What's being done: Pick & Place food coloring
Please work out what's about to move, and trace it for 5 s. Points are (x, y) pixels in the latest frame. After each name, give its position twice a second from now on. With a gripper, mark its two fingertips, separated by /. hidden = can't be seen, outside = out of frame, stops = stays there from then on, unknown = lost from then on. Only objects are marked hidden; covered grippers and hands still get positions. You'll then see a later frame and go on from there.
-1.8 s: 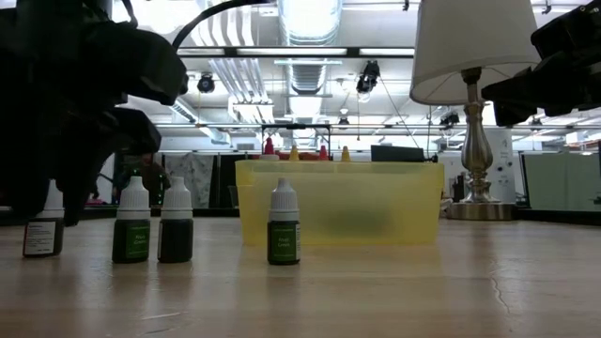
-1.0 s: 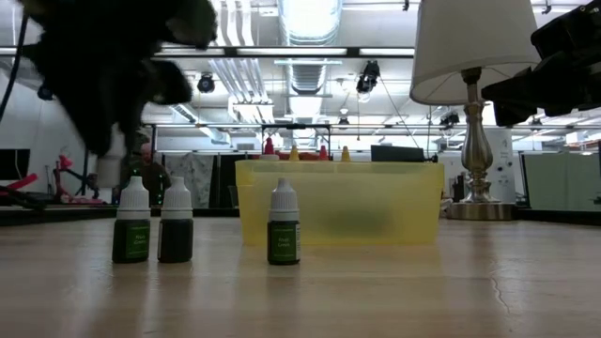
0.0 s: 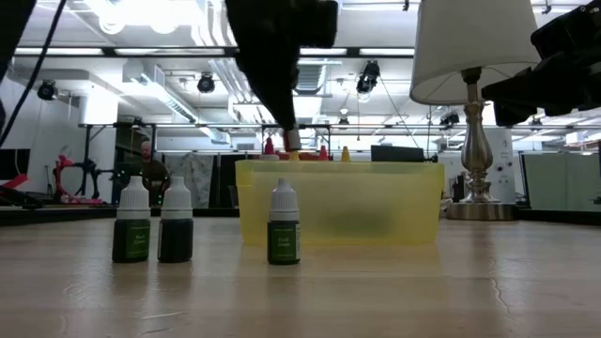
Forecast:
white-labeled food coloring bottle: (290, 129) (296, 159) hidden hidden hidden hidden hidden hidden hidden hidden hidden
robot's left gripper: (292, 128)/(291, 126) (309, 167)/(308, 166) (304, 189)/(304, 189) (310, 200)/(309, 200) (313, 211)/(313, 211) (315, 211)/(315, 211) (320, 199)/(319, 199) (313, 174)/(311, 172) (316, 134)/(313, 129) (283, 108)/(277, 99) (219, 102)/(192, 79)

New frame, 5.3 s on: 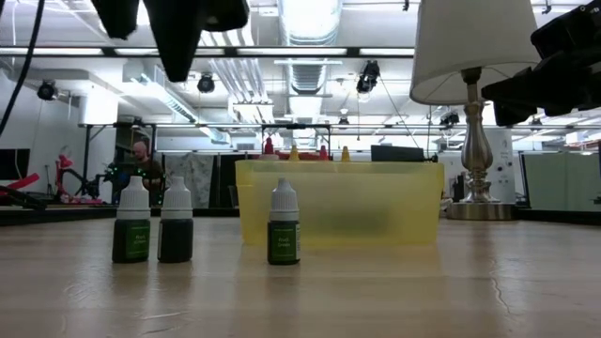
green-labeled food coloring bottle: (132, 221) (132, 221) (132, 221) (132, 221) (132, 221) (132, 216) (145, 180) (206, 116) (239, 138) (271, 159) (281, 170)
robot's left gripper: (175, 79)/(129, 48) (156, 111)/(101, 83) (158, 168)/(111, 156) (163, 208)/(121, 201) (159, 230)/(122, 227) (146, 230)/(131, 229) (143, 198)/(134, 196) (226, 111)/(222, 107) (275, 124)/(275, 122) (284, 153)/(284, 152) (297, 134)/(293, 133)

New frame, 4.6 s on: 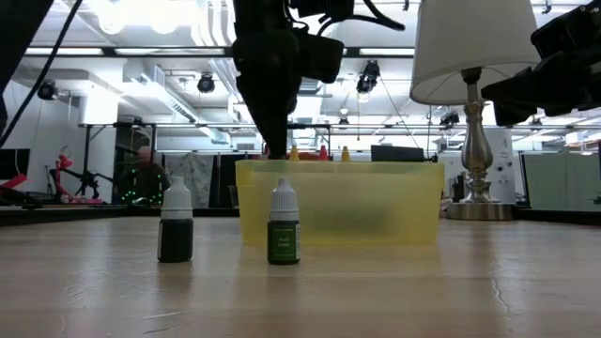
green-labeled food coloring bottle: (277, 163) (282, 171) (286, 179) hidden hidden hidden hidden hidden hidden hidden hidden
robot's left gripper: (284, 158)/(284, 157) (294, 134)/(289, 132) (292, 175)/(285, 174) (292, 194)/(286, 195) (291, 207)/(284, 207) (289, 216)/(283, 217) (291, 216)/(281, 217) (290, 203)/(280, 204) (306, 163)/(297, 162) (303, 108)/(291, 100) (276, 78)/(258, 65)

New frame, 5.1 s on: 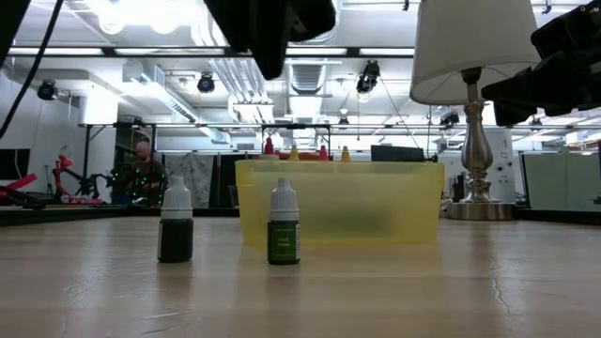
robot's left gripper: (267, 72)/(247, 56) (197, 55)/(162, 36) (152, 77)/(109, 63) (169, 115)/(133, 109) (184, 174)/(155, 171) (197, 198)/(170, 196) (193, 206)/(167, 205) (188, 216)/(162, 217) (189, 216)/(164, 217) (194, 215)/(170, 216) (192, 212)/(186, 213)

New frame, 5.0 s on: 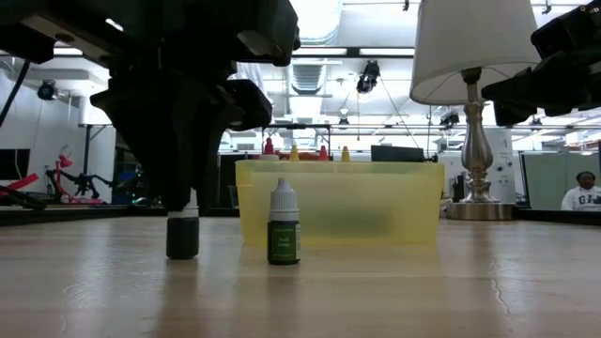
dark food coloring bottle: (183, 219) (241, 113) (265, 122) (278, 164) (280, 186) hidden hidden hidden hidden hidden hidden
robot's left gripper: (192, 212)/(186, 213) (233, 102)/(228, 100) (278, 116)/(276, 115) (285, 153)/(282, 153) (284, 176)/(281, 176) (278, 194)/(275, 194) (284, 208)/(281, 208) (290, 208)/(285, 208) (291, 206)/(283, 206) (289, 181)/(283, 179) (306, 138)/(298, 134)

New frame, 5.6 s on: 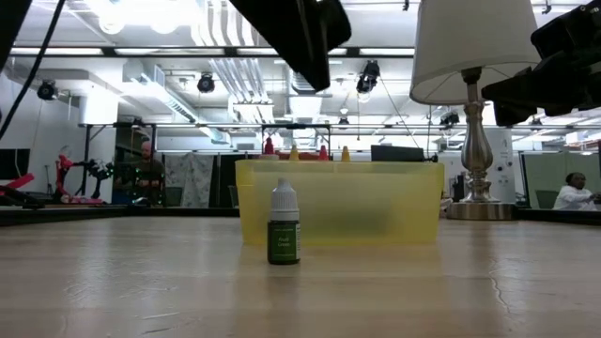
robot's left gripper: (319, 83)/(308, 74) (340, 55)/(330, 40) (316, 119)/(307, 109) (313, 134)/(305, 126) (317, 141)/(306, 125) (302, 199)/(284, 192) (301, 199)/(285, 193) (287, 215)/(270, 212) (288, 225)/(272, 224) (296, 227)/(281, 226) (295, 226)/(286, 225)

